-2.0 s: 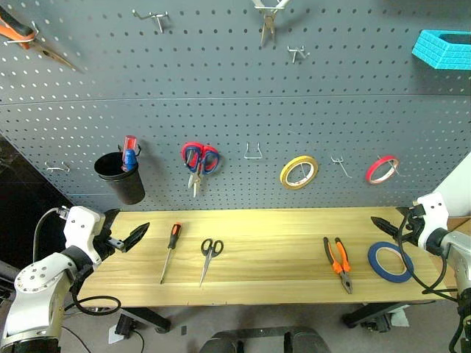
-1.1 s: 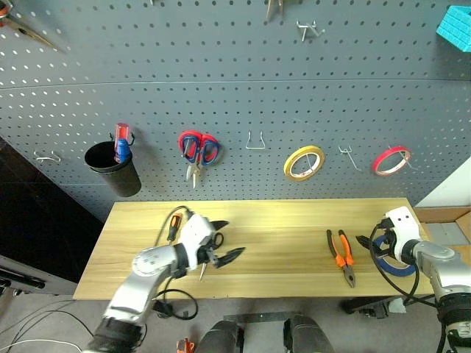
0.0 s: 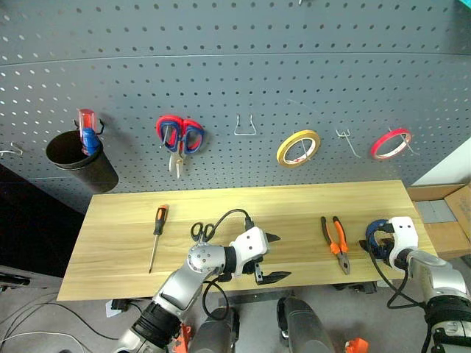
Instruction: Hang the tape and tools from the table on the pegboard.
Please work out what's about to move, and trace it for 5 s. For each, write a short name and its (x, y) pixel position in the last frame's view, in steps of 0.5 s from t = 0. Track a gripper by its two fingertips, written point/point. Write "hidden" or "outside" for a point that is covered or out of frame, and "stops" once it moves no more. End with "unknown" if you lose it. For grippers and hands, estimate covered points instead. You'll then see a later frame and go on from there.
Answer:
blue tape roll: (388, 239) (383, 241) (377, 166) (344, 147) (327, 140) (327, 140) (332, 143) (333, 143) (328, 141) (333, 141) (341, 144)
orange and black pliers: (336, 244) (336, 243) (325, 235) (324, 234) (326, 235) (329, 237) (330, 237) (331, 236) (323, 232) (280, 176) (227, 93)
small black-handled scissors: (201, 241) (201, 241) (191, 244) (189, 245) (192, 240) (194, 239) (196, 238) (197, 236) (196, 238) (198, 238) (201, 235)
black and orange screwdriver: (158, 234) (158, 234) (145, 242) (142, 243) (146, 240) (150, 238) (153, 236) (155, 235) (153, 236) (154, 235) (157, 232)
left gripper: (280, 238)/(291, 273) (282, 212)/(296, 243) (268, 185)/(286, 212) (252, 157)/(279, 184) (241, 152)/(267, 178) (241, 160)/(265, 188) (241, 182)/(261, 211) (241, 205)/(257, 236) (229, 192)/(248, 221) (201, 165)/(228, 190) (177, 152)/(213, 172)
right gripper: (359, 241)/(378, 229) (370, 252)/(377, 244) (347, 179)/(361, 175) (319, 160)/(331, 155) (306, 153)/(318, 149) (300, 154)/(326, 145) (309, 194)/(334, 185) (320, 237)/(339, 229) (314, 234)/(329, 228) (273, 193)/(288, 176) (221, 120)/(243, 95)

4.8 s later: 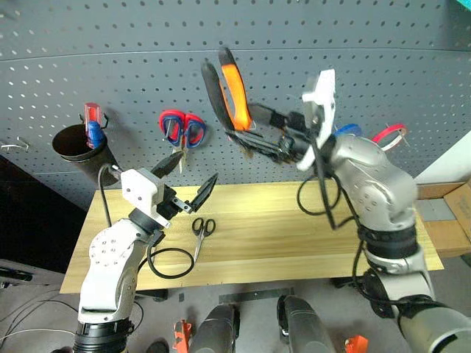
blue tape roll: (342, 144) (339, 145) (335, 145) (333, 146) (333, 147) (329, 147) (333, 149) (329, 151) (333, 152) (338, 153) (341, 153)
orange and black pliers: (232, 102) (221, 79) (226, 85) (232, 99) (238, 110) (238, 112) (243, 112) (240, 115) (245, 115) (250, 115) (252, 115)
small black-handled scissors: (202, 235) (201, 235) (199, 236) (200, 236) (200, 238) (199, 239) (202, 238) (203, 241) (192, 211) (185, 184) (180, 163)
left gripper: (183, 152)/(218, 174) (169, 154)/(207, 171) (166, 154)/(205, 171) (163, 155)/(202, 171) (159, 171)/(196, 185) (165, 210)/(197, 221) (182, 235)/(206, 249) (197, 246)/(204, 249) (187, 218)/(192, 220) (181, 193)/(186, 194) (176, 173)/(182, 176)
right gripper: (227, 132)/(247, 105) (213, 101)/(237, 79) (220, 108)/(241, 88) (217, 115)/(245, 97) (233, 140)/(265, 121) (252, 209)/(271, 182) (241, 240)/(252, 208) (241, 240)/(252, 209) (241, 234)/(252, 203) (236, 210)/(247, 174) (230, 197)/(240, 158)

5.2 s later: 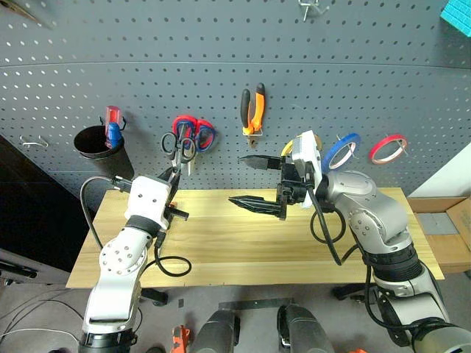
small black-handled scissors: (177, 157) (185, 151) (183, 149) (184, 151) (184, 147) (184, 148) (180, 147) (185, 149) stops
black and orange screwdriver: (165, 232) (164, 232) (162, 232) (163, 231) (164, 231) (163, 229) (147, 196) (77, 63) (39, 65) (83, 107) (97, 137)
left gripper: (174, 167)/(180, 169) (183, 160)/(188, 162) (172, 161)/(191, 168) (130, 218)/(153, 223) (148, 224)/(167, 227) (159, 228)/(165, 230) (143, 191)/(151, 192) (64, 56)/(84, 58) (27, 61)/(44, 61) (68, 99)/(86, 100) (69, 126)/(103, 130)
right gripper: (228, 199)/(238, 159) (229, 197)/(239, 157) (228, 200)/(238, 161) (225, 219)/(234, 180) (220, 227)/(228, 189) (221, 228)/(230, 191) (221, 225)/(229, 186) (216, 221)/(222, 176) (211, 217)/(215, 171) (210, 216)/(215, 170) (216, 213)/(222, 170)

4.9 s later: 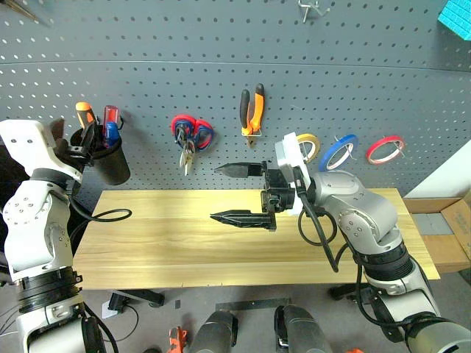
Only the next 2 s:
blue tape roll: (338, 154) (337, 156) (333, 160) (327, 166) (321, 173)
orange and black pliers: (252, 115) (252, 120) (250, 125) (246, 135) (244, 143)
small black-handled scissors: (185, 149) (188, 151) (187, 156) (187, 164) (188, 171)
black and orange screwdriver: (96, 136) (101, 139) (103, 145) (107, 154) (112, 163)
left gripper: (63, 119)/(96, 121) (97, 155)/(131, 164) (126, 197)/(155, 204) (132, 221)/(157, 226) (127, 220)/(154, 225)
right gripper: (210, 215)/(214, 170) (241, 204)/(253, 172) (293, 211)/(313, 197) (331, 219)/(354, 213) (341, 217)/(364, 210)

